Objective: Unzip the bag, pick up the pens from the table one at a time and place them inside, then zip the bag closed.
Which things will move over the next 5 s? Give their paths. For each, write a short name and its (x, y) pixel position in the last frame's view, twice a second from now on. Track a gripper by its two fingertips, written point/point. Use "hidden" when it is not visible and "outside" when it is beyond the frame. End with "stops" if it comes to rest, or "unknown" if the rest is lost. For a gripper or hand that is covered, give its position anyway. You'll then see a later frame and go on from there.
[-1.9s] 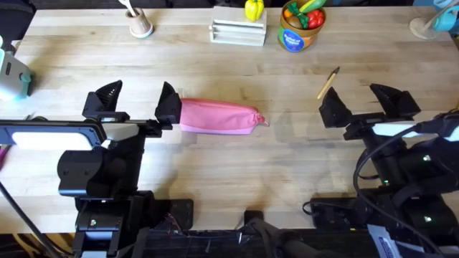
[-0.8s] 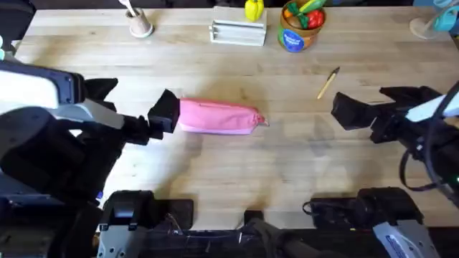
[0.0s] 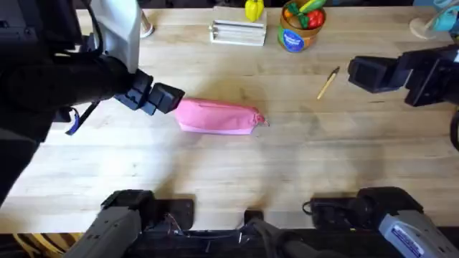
robot's left gripper: (139, 63)/(174, 86) (165, 74)/(181, 104) (182, 94)/(189, 124) (187, 93)/(193, 123) (188, 106)/(189, 110) stops
robot's right gripper: (355, 60)/(401, 55) (355, 60)/(401, 56) (355, 60)/(401, 55) (355, 60)/(401, 55) (355, 60)/(401, 56) (327, 75)/(361, 73) (279, 110)/(299, 96) (259, 132)/(271, 108) (255, 134)/(265, 110) (252, 135)/(260, 115) (255, 129)/(257, 122)

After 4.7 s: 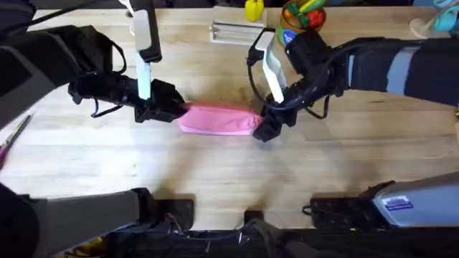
pink zippered pencil bag: (219, 118) (218, 117) (218, 116) (217, 115) (214, 112) stops
robot's left gripper: (188, 108)/(188, 108) (188, 108)/(188, 108) (188, 107)/(188, 107) (187, 108)/(187, 108) (185, 108)/(185, 108) (185, 108)/(185, 108) (186, 108)/(186, 108) (184, 94)/(190, 123) (172, 88)/(179, 118) (149, 81)/(161, 113) (149, 82)/(162, 113)
robot's right gripper: (253, 133)/(259, 117) (257, 126)/(257, 126) (261, 109)/(261, 109) (243, 100)/(243, 100) (193, 98)/(193, 98) (173, 108)/(174, 106) (193, 95)/(208, 72) (213, 97)/(223, 74) (220, 76)/(220, 76) (212, 100)/(212, 100) (209, 113)/(209, 110)

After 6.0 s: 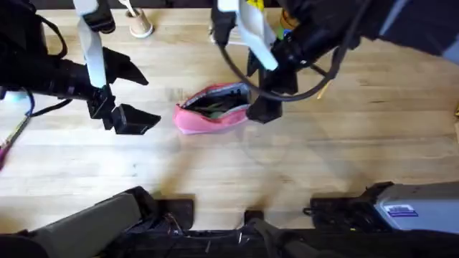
yellow pen with black grip: (328, 83) (328, 83) (328, 83) (328, 83) (329, 84) (334, 86) (340, 70) (328, 1) hidden (206, 76) hidden
robot's right gripper: (246, 110)/(248, 74) (307, 63)/(333, 45) (335, 48)/(373, 58) (330, 62)/(362, 78) (319, 80)/(345, 95) (333, 87)/(333, 88) (351, 71)/(351, 71) outside (222, 43)/(222, 42) (230, 103)/(230, 103) (230, 107)/(230, 107)

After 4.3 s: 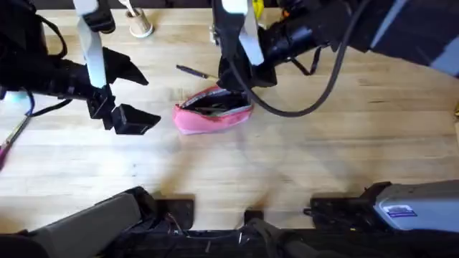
yellow pen with black grip: (206, 76) hidden hidden hidden (214, 113) stops
robot's left gripper: (149, 82)/(162, 114) (149, 83)/(162, 114) (149, 83)/(162, 114) (149, 83)/(162, 114) (148, 84)/(161, 115) (158, 99)/(162, 133) (157, 105)/(162, 135) (158, 105)/(164, 131) stops
robot's right gripper: (217, 80)/(217, 80) (234, 101)/(234, 101) (216, 114)/(216, 114) (222, 125)/(205, 97) (221, 123)/(208, 92) (196, 98)/(212, 63) (176, 76)/(206, 54) (161, 99)/(188, 84) (165, 120)/(190, 104) (172, 115)/(181, 110) (173, 113)/(174, 113)

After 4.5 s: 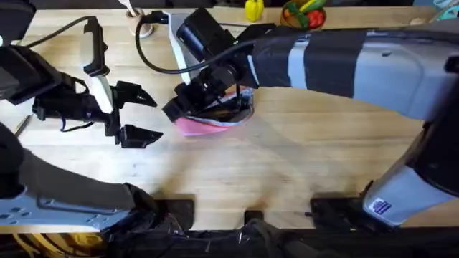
pink zippered pencil bag: (214, 110) (214, 108) (214, 106) (214, 104) (215, 103) (216, 101) (220, 98) (221, 97) (216, 103) stops
yellow pen with black grip: (217, 113) (217, 110) (218, 107) (218, 104) hidden hidden hidden hidden (221, 103) stops
robot's left gripper: (157, 104)/(163, 130) (157, 104)/(163, 130) (157, 104)/(163, 130) (159, 90)/(168, 116) (182, 87)/(186, 101) (186, 94)/(186, 94) (192, 88)/(192, 88) (188, 94)/(188, 94) (186, 99)/(186, 99) (182, 86)/(189, 111) (169, 89)/(178, 113)
robot's right gripper: (172, 115)/(181, 110) (173, 113)/(174, 113) (171, 102)/(171, 102) (172, 86)/(172, 86) (172, 86)/(172, 86) (174, 85)/(174, 85) (193, 74)/(193, 74) (230, 47)/(230, 47) (252, 36)/(252, 36) (208, 36)/(239, 32) (180, 64)/(210, 54)

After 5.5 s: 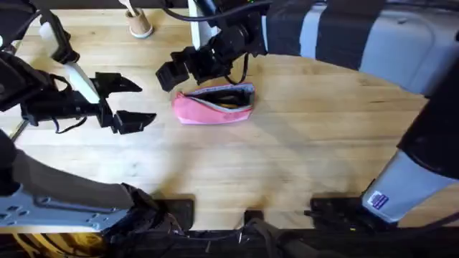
robot's right gripper: (167, 85)/(197, 80) (158, 101)/(185, 97) (162, 102)/(173, 100) (168, 104)/(168, 104) (164, 104)/(174, 101) (165, 73)/(204, 65) (168, 113)/(208, 108) (152, 124)/(193, 122) (158, 104)/(190, 105) (175, 101)/(182, 101) (175, 105)/(179, 105)

